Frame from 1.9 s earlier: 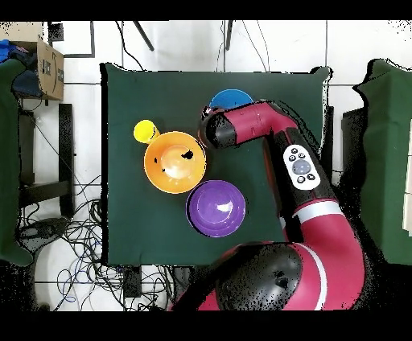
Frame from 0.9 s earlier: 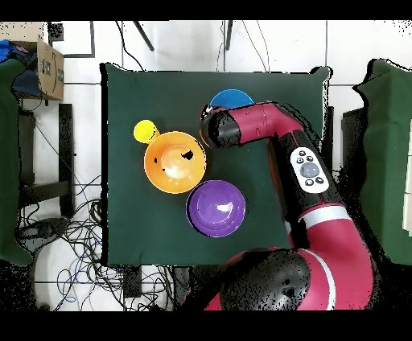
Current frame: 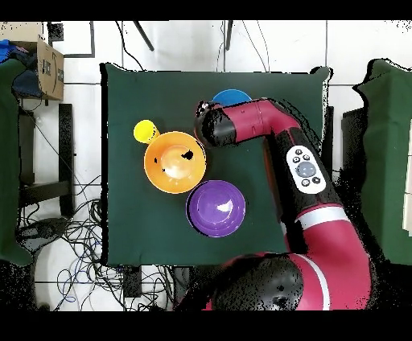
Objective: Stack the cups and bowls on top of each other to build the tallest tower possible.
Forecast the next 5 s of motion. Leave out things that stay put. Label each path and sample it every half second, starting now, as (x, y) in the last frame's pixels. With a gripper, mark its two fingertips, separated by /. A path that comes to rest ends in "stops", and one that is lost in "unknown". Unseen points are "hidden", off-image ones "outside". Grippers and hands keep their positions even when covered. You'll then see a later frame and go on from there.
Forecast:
blue bowl: (232, 113) (232, 113) (232, 113) (233, 117) (239, 118) (246, 121) (258, 129) (261, 133) (259, 141) (255, 151) (240, 162)
gripper: (208, 105)/(220, 108) (204, 105)/(216, 108) (204, 113)/(216, 115) (211, 126)/(218, 128) (219, 124)/(220, 124) (223, 121)/(223, 121) (236, 120)/(236, 120) (241, 118)/(241, 118) (239, 123)/(239, 123) (233, 136)/(233, 136) (214, 148)/(214, 148)

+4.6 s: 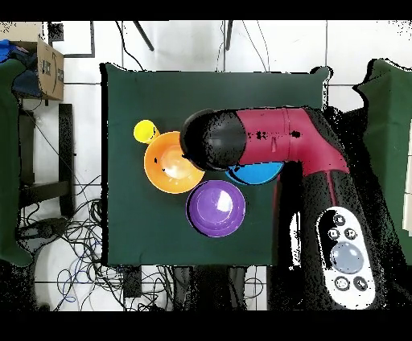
blue bowl: (253, 153) (237, 164) (221, 176) (223, 183) (224, 188) (224, 195) (224, 202) (227, 207) (224, 212) (220, 212) (219, 209)
gripper: (231, 137)/(231, 137) (211, 149)/(211, 149) (199, 163)/(199, 163) (200, 172)/(200, 172) (204, 183)/(204, 183) (206, 191)/(206, 191) (209, 195)/(209, 195) (211, 199)/(211, 199) (208, 202)/(208, 202) (204, 200)/(204, 200) (204, 195)/(204, 195)

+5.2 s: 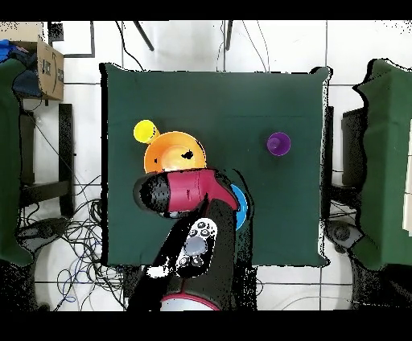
gripper: (205, 194)/(205, 194) (206, 195)/(206, 195) (203, 195)/(203, 195) (201, 196)/(201, 196) (202, 196)/(202, 196) (201, 193)/(211, 201) (203, 194)/(213, 201) (200, 192)/(211, 199) (200, 187)/(210, 195) (198, 178)/(209, 187) (197, 173)/(208, 182)

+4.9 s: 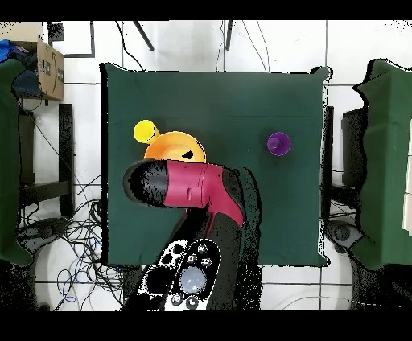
gripper: (197, 174)/(208, 183) (194, 164)/(205, 173) (187, 154)/(198, 164) (181, 143)/(192, 153) (170, 128)/(182, 137) (166, 125)/(178, 134) (165, 128)/(177, 136) (158, 138)/(170, 146) (150, 142)/(162, 149) (149, 147)/(160, 153) (148, 153)/(160, 159)

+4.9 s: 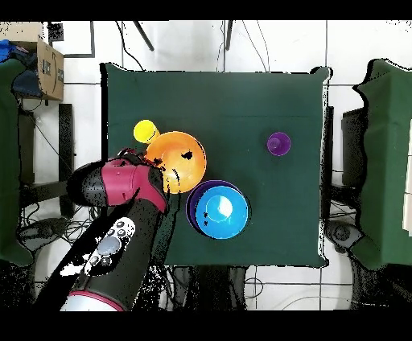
gripper: (148, 152)/(160, 158) (148, 155)/(159, 161) (145, 154)/(156, 160) (150, 153)/(161, 159) (155, 154)/(166, 159) (157, 156)/(168, 160) (153, 150)/(164, 155) (147, 147)/(158, 152) (136, 147)/(147, 152) (135, 153)/(146, 157) (138, 155)/(149, 159)

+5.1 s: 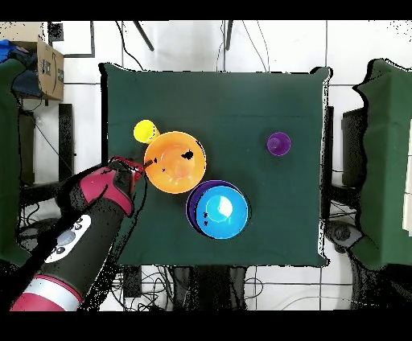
orange bowl: (175, 162) (175, 162) (177, 163) (179, 163) (182, 163) (180, 162) (180, 155) (182, 150) (193, 150) (202, 150) (210, 151)
gripper: (138, 155)/(149, 159) (140, 154)/(151, 158) (143, 154)/(153, 158) (151, 156)/(151, 156) (154, 155)/(154, 155) (155, 146)/(155, 146) (154, 136)/(154, 136) (158, 129)/(158, 129) (167, 124)/(167, 124) (181, 122)/(181, 122) (187, 120)/(187, 120)

